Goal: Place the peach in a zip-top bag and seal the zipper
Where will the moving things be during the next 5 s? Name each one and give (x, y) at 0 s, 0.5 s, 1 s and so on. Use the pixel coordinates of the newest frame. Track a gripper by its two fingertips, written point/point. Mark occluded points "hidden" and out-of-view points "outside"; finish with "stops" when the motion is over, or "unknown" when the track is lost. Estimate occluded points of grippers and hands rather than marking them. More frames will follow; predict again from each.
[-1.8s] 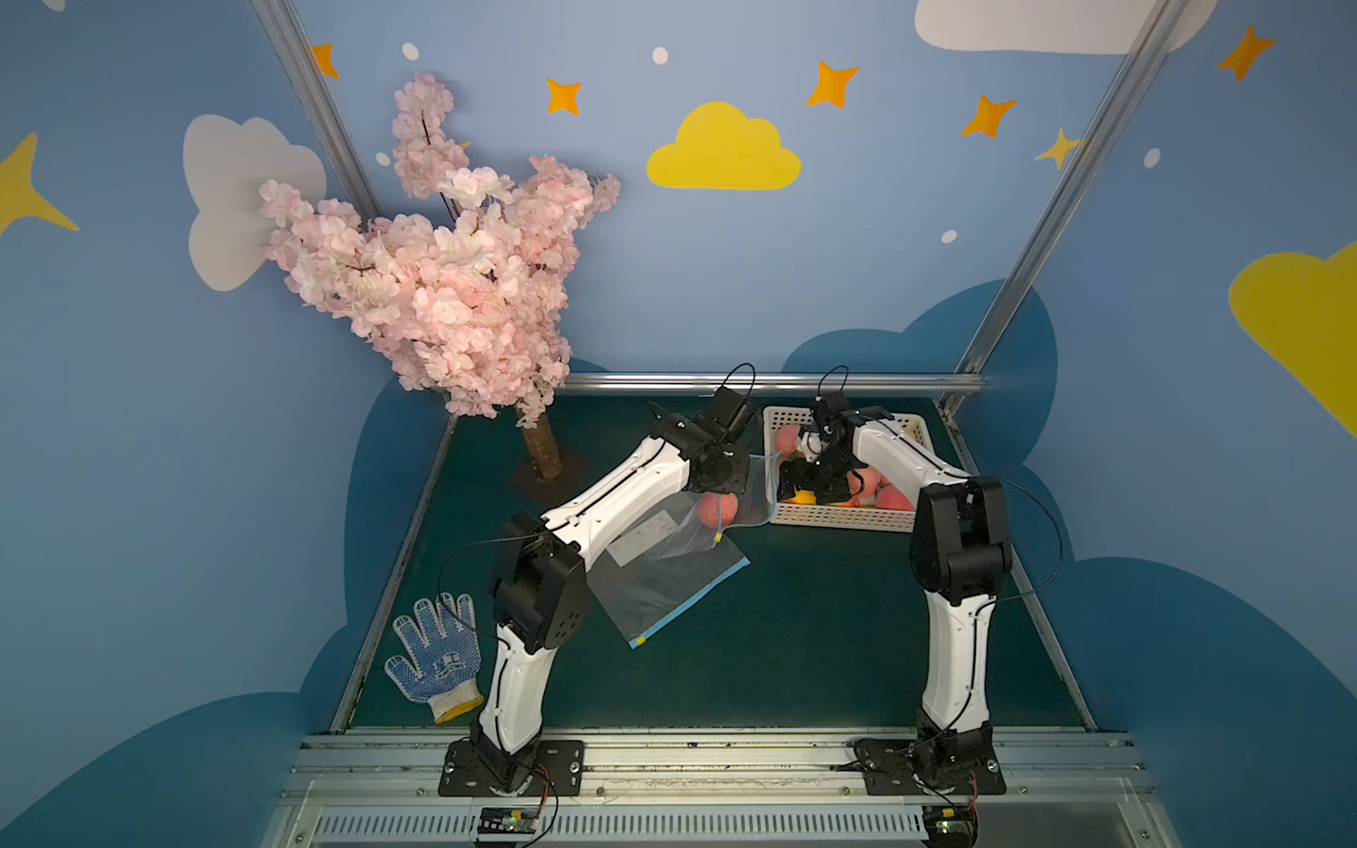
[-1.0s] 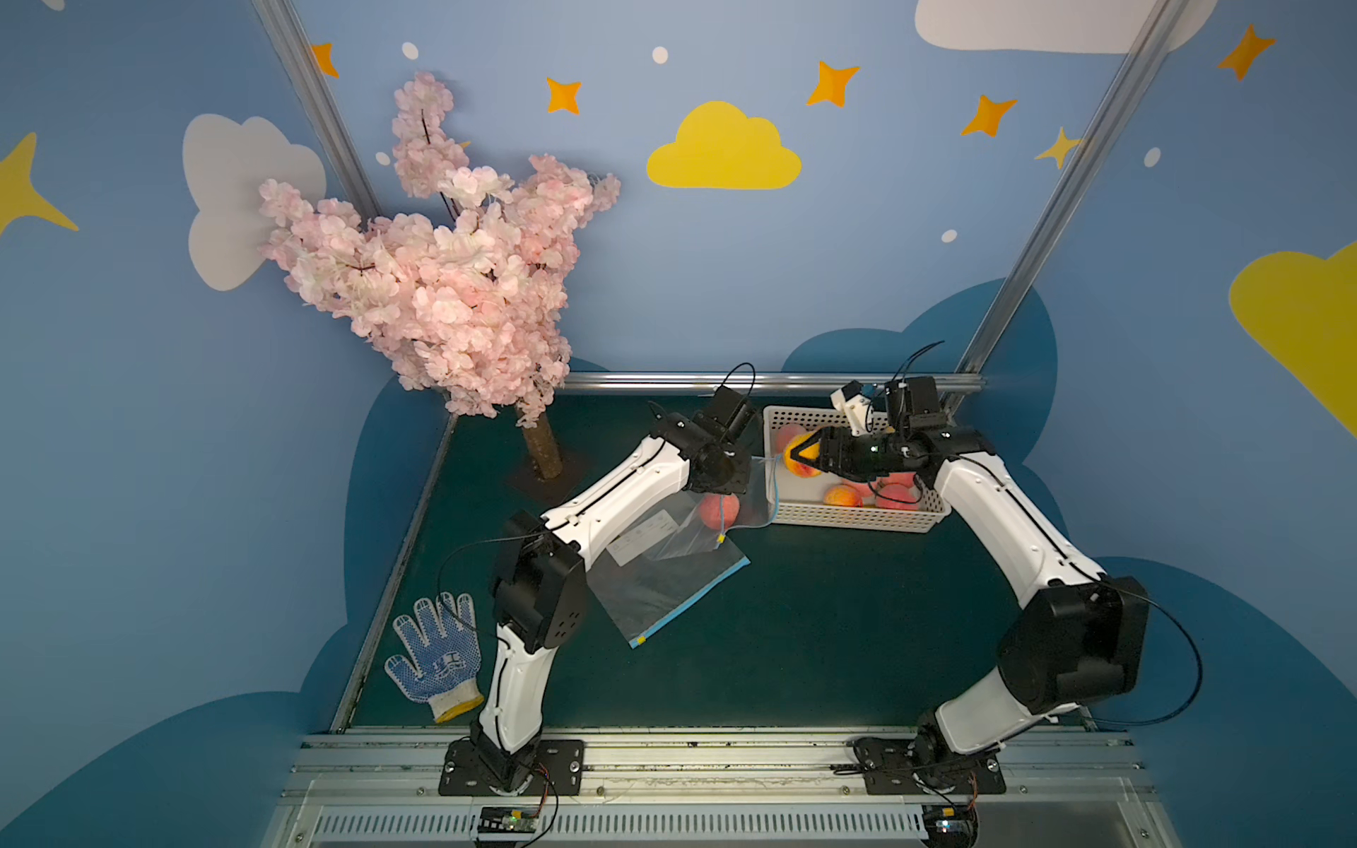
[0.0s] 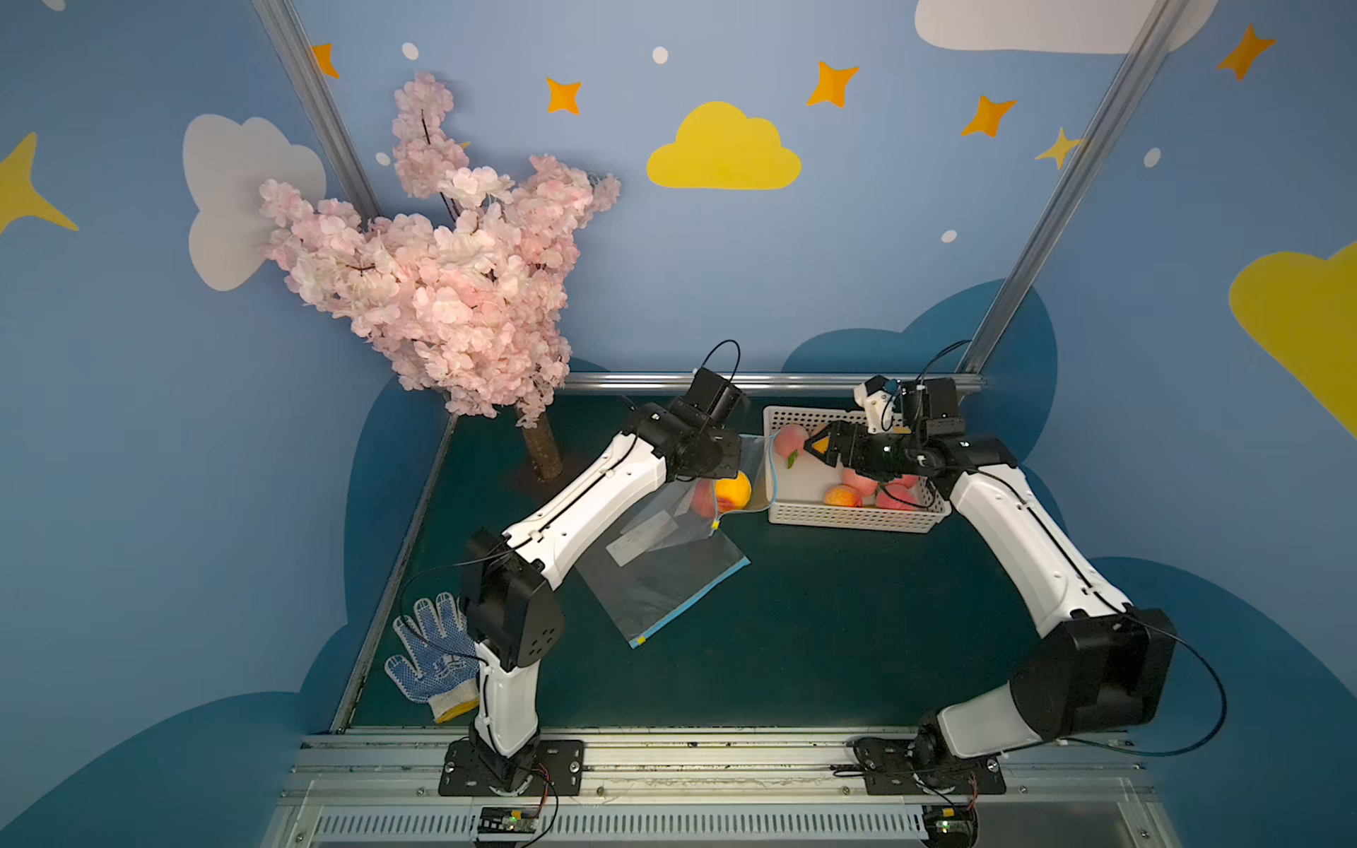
clear zip-top bag with blue zipper: (702, 492) (708, 495) (710, 497) (710, 500) (710, 497) (710, 496) (709, 496) (712, 485) (717, 478) (717, 515) (719, 519)
yellow peach: (732, 490) (725, 496) (722, 500) (721, 504) (724, 501) (725, 500) (720, 502) (712, 506) (705, 517) (702, 547) (702, 551)
pink peach: (861, 479) (861, 479) (859, 467) (855, 447) (797, 463) (777, 466) (756, 481) (734, 485) (723, 479) (734, 498) (734, 502)
robot's right gripper: (805, 446)/(839, 458) (845, 459)/(889, 468) (847, 475)/(880, 481) (845, 445)/(877, 453) (773, 460)/(792, 469) (762, 449)/(773, 459) (763, 453)/(788, 467) (825, 444)/(858, 458) (829, 483)/(870, 494) (825, 501)/(863, 508) (833, 486)/(861, 492)

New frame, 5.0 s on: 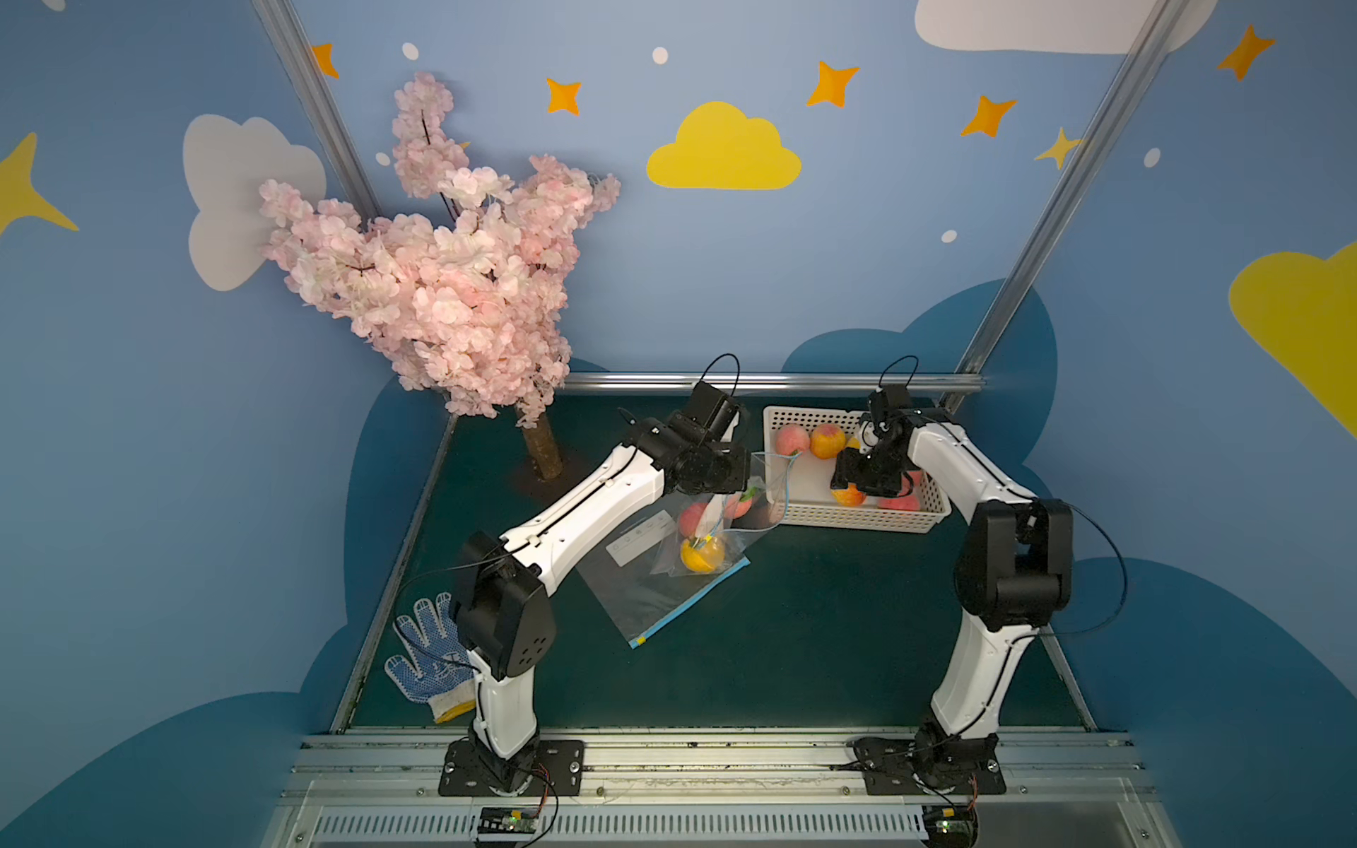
pink peach: (734, 502) (721, 494) (721, 494) (717, 495) stops
orange-red peach: (848, 490) (878, 456) (829, 454) (764, 472) (725, 508) (714, 516) stops
pink peach: (897, 498) (897, 498) (897, 498) (897, 498) (897, 498) (897, 498) (897, 498) (897, 498) (885, 478) (869, 451) (806, 444)
robot's left gripper: (739, 479)/(740, 479) (730, 466)/(731, 466) (739, 469)/(739, 469) (741, 468)/(742, 468) (736, 464)/(736, 464) (717, 456)/(717, 456) stops
robot's right gripper: (833, 486)/(861, 492) (867, 452)/(890, 465) (819, 454)/(841, 458) (757, 471)/(781, 469) (757, 473)/(795, 471) (825, 436)/(866, 442) (871, 476)/(918, 489) (882, 491)/(928, 500) (882, 503)/(917, 510) (881, 454)/(915, 465) (802, 445)/(825, 445)

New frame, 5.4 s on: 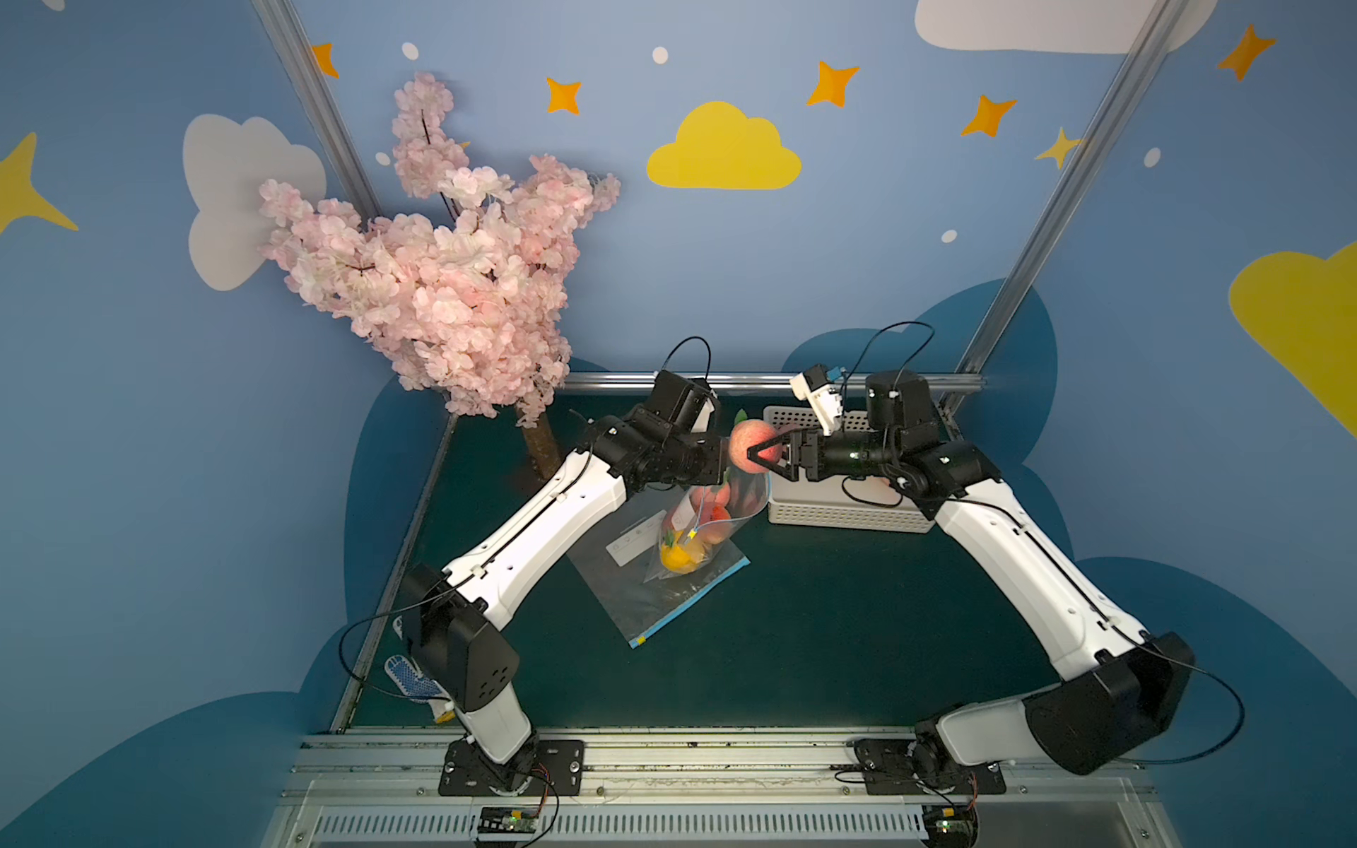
clear zip-top bag with blue zipper: (706, 507) (702, 511) (696, 513) (717, 503) (707, 512) (718, 513) (731, 513) (749, 523) (745, 508) (736, 498) (736, 487)
pink peach: (683, 524) (674, 522) (670, 520) (704, 519) (698, 515) (723, 522) (750, 529) (767, 528) (762, 521) (766, 523) (774, 526)
yellow peach: (681, 551) (674, 549) (664, 547) (689, 553) (670, 543) (677, 547) (687, 552) (711, 571) (709, 564) (700, 545) (702, 531)
pink peach: (708, 498) (700, 500) (694, 500) (731, 510) (718, 517) (735, 519) (755, 521) (771, 522) stops
orange-red peach: (712, 524) (704, 524) (696, 526) (725, 534) (711, 536) (718, 539) (726, 542) (747, 551) (745, 542) (737, 534) (740, 531)
pink peach: (755, 445) (749, 464) (719, 496) (736, 490) (732, 502) (744, 507) (757, 512) (775, 515) (769, 505) stops
robot's left gripper: (720, 466)/(720, 466) (716, 466)/(717, 466) (716, 468)/(716, 468) (708, 453)/(709, 454) (716, 467)/(717, 467) (724, 479)/(724, 479) (673, 442)/(712, 466) (628, 475)/(672, 493) (648, 510)/(683, 548) (668, 498)/(698, 524) (656, 475)/(687, 495)
robot's right gripper: (751, 453)/(770, 449) (747, 463)/(778, 458) (787, 438)/(818, 435) (802, 458)/(824, 437) (783, 489)/(791, 454) (776, 499)/(777, 482) (789, 473)/(789, 472) (807, 461)/(807, 461) (799, 440)/(800, 440) stops

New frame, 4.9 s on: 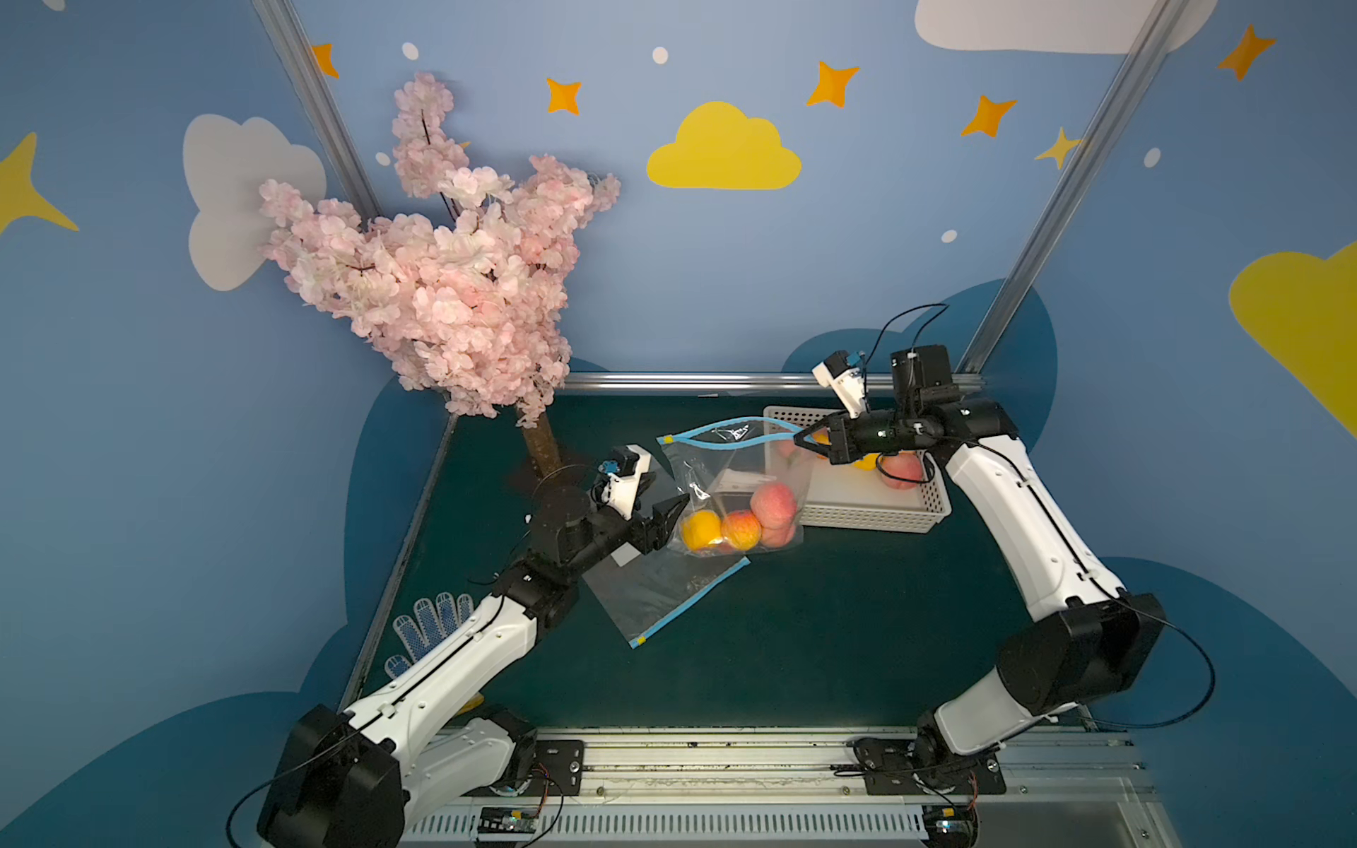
clear zip-top bag with blue zipper: (736, 485) (736, 494) (741, 498) (748, 498) (755, 511) (761, 515) (761, 519) (758, 522) (757, 523) (751, 520) (729, 508)
pink peach: (772, 502) (772, 509) (776, 514) (777, 515) (780, 526) (782, 529) (781, 530) (780, 530) (782, 532) (779, 527) (763, 518)
robot's left gripper: (657, 477)/(688, 497) (646, 471)/(680, 488) (673, 463)/(689, 478) (683, 465)/(683, 465) (696, 482)/(696, 482) (697, 490)/(697, 491) (698, 491)/(698, 492) (693, 486)/(698, 498) (694, 493)/(694, 494) (679, 490)/(679, 490) (655, 469)/(655, 469)
robot's right gripper: (795, 440)/(795, 440) (794, 455)/(794, 455) (798, 462)/(799, 462) (807, 463)/(808, 463) (776, 471)/(792, 445) (699, 493)/(700, 460) (689, 493)/(688, 483) (690, 487)/(690, 485) (691, 487)/(691, 485) (718, 480)/(718, 478) (767, 463)/(767, 461)

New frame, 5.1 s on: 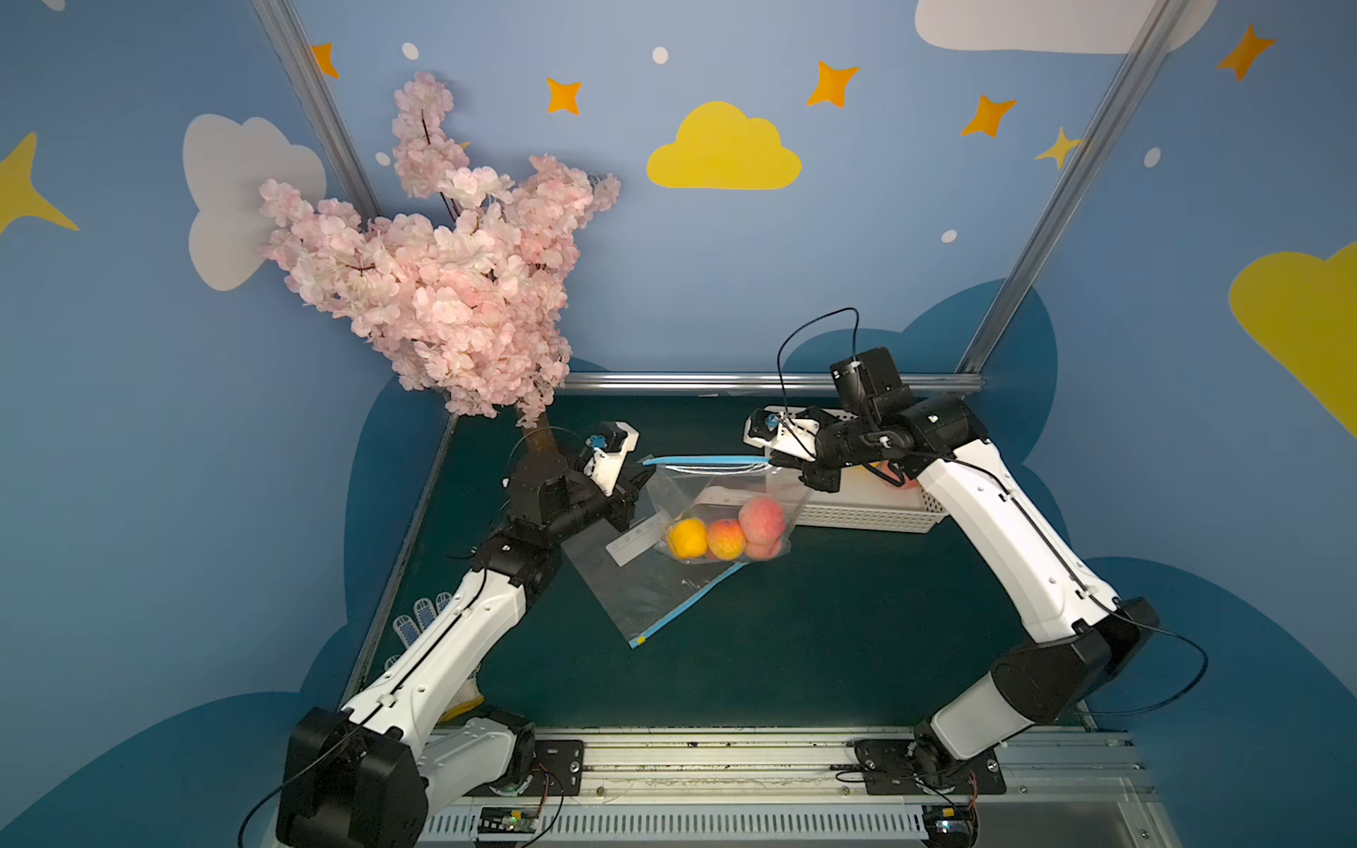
clear zip-top bag with blue zipper: (725, 507) (723, 505) (731, 509) (738, 515) (776, 498) (901, 541) (992, 583) (954, 621) (935, 630) stops
pink peach: (761, 541) (758, 539) (762, 541) (765, 543) (795, 541) (895, 585) (973, 628) (959, 656) (937, 659) stops
yellow peach: (687, 538) (684, 537) (686, 535) (689, 534) (721, 515) (869, 527) (984, 546) (966, 587) (954, 587) stops
pink peach: (759, 528) (756, 526) (760, 530) (763, 534) (797, 530) (908, 579) (998, 629) (1000, 667) (982, 666) stops
orange-red peach: (725, 538) (722, 537) (723, 538) (725, 538) (757, 528) (882, 553) (978, 582) (961, 622) (948, 625) stops
pink peach: (761, 517) (758, 516) (762, 522) (765, 528) (799, 522) (911, 570) (1002, 611) (1002, 623) (990, 621) stops
robot's left gripper: (652, 467)/(653, 467) (648, 465)/(649, 466) (660, 473)/(660, 473) (666, 475)/(667, 475) (631, 456)/(673, 484) (623, 466)/(668, 483) (624, 471)/(669, 488) (622, 471)/(668, 488) (635, 504)/(684, 515) (668, 580)/(705, 603) (695, 576)/(715, 592)
robot's right gripper: (774, 462)/(774, 460) (804, 464)/(804, 462) (748, 495)/(756, 451) (715, 489)/(719, 473) (767, 461)/(768, 460) (910, 488)/(911, 488) (1048, 505)/(1049, 505) (892, 529)/(928, 529) (805, 502)/(831, 511) (791, 524)/(813, 543) (812, 513)/(831, 534)

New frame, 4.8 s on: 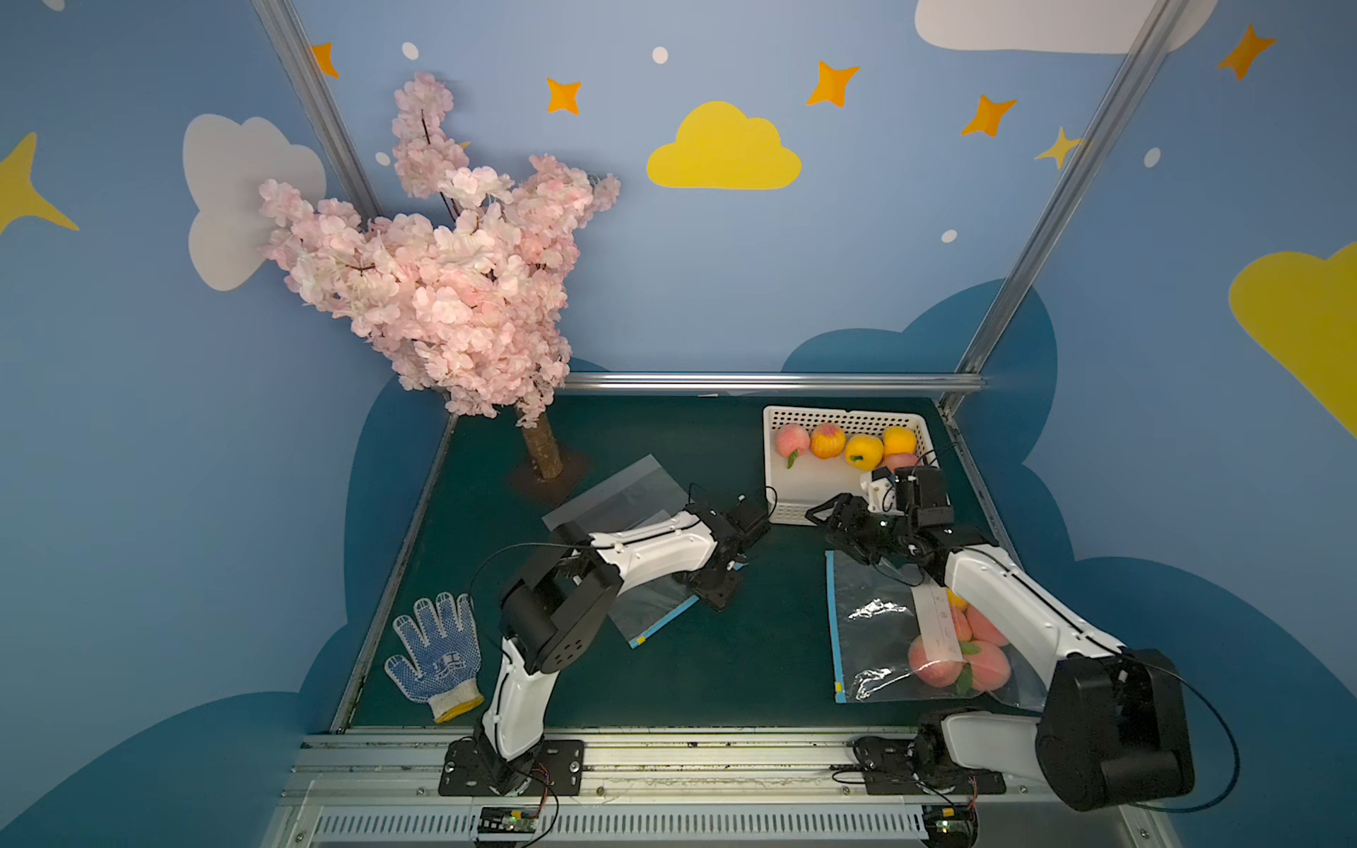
clear zip-top bag with blue zipper: (645, 549) (643, 549) (641, 552) (652, 552) (666, 548) (676, 543) stops
robot's left gripper: (691, 582)/(716, 601) (701, 576)/(714, 587) (710, 582)/(711, 582) (729, 548)/(730, 548) (735, 543)/(736, 543) (698, 541)/(727, 543) (699, 583)/(727, 591) (707, 567)/(724, 573) (710, 572)/(730, 578) (711, 567)/(738, 576) (714, 562)/(734, 568)
robot's right gripper: (807, 515)/(827, 536) (812, 513)/(831, 534) (810, 514)/(828, 534) (755, 556)/(769, 567) (724, 562)/(732, 567) (728, 557)/(729, 557) stops

